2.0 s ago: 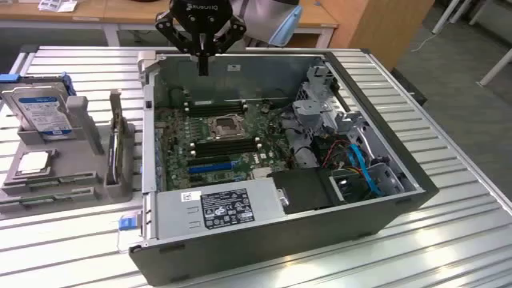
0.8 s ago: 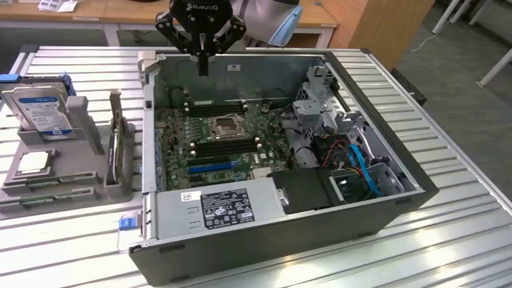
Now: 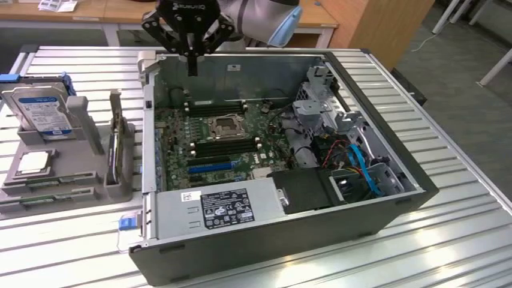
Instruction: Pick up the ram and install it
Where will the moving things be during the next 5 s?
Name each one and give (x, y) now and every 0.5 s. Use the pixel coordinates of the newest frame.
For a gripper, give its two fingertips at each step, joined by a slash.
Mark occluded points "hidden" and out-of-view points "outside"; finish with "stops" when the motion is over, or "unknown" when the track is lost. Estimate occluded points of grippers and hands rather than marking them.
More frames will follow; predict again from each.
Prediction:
black robot gripper: (190, 75)/(195, 75) (176, 76)/(181, 76) (161, 76)/(166, 76) (146, 76)/(151, 76) (130, 77)/(135, 77) (113, 77)/(119, 77) (97, 78)/(102, 78) (79, 78)/(85, 78) (62, 79)/(68, 79) (45, 80)/(50, 80) (29, 81)/(35, 81)

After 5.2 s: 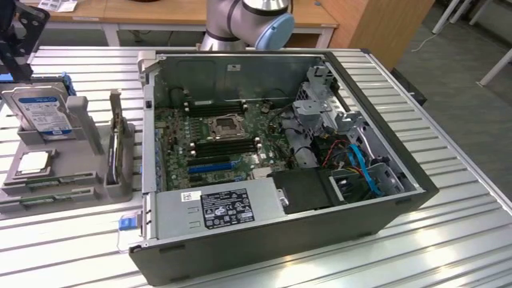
black robot gripper: (23, 81)/(29, 81) (23, 81)/(28, 81) (22, 81)/(28, 81) (22, 81)/(28, 81) (22, 81)/(28, 81) (22, 81)/(28, 81) (22, 81)/(28, 81) (20, 81)/(30, 81) (17, 82)/(32, 80) (14, 82)/(34, 80) (13, 83)/(34, 81)

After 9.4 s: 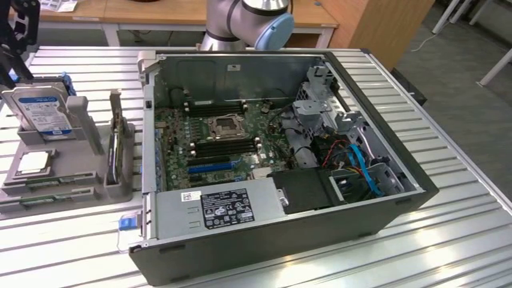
black robot gripper: (12, 88)/(30, 78) (12, 88)/(28, 78) (12, 88)/(27, 78) (11, 88)/(25, 78) (11, 88)/(24, 78) (10, 88)/(23, 78) (10, 88)/(21, 78) stops

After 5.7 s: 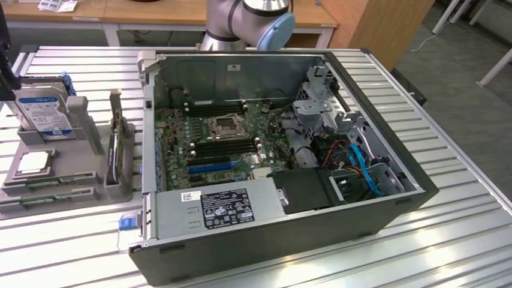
black robot gripper: (6, 100)/(13, 89) (3, 106)/(10, 95) (2, 111)/(9, 99) (1, 114)/(8, 101) (0, 117)/(7, 104) (1, 120)/(8, 107) (4, 124)/(11, 111) (7, 128)/(14, 116) (10, 133)/(17, 121) (14, 138)/(20, 125) (17, 142)/(23, 130)

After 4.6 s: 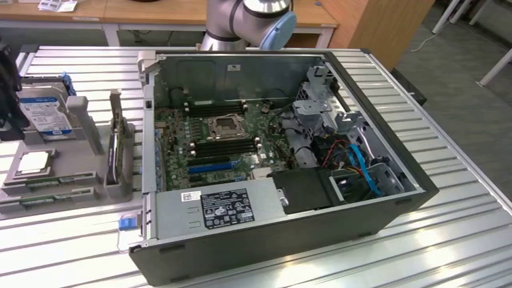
black robot gripper: (14, 139)/(21, 126) (18, 143)/(23, 130) (21, 147)/(26, 135) (23, 152)/(30, 139) (26, 156)/(32, 143) (28, 160)/(34, 147) (30, 163)/(36, 150) (32, 167)/(37, 154) (33, 170)/(39, 157) (35, 173)/(40, 160) (37, 176)/(41, 163)

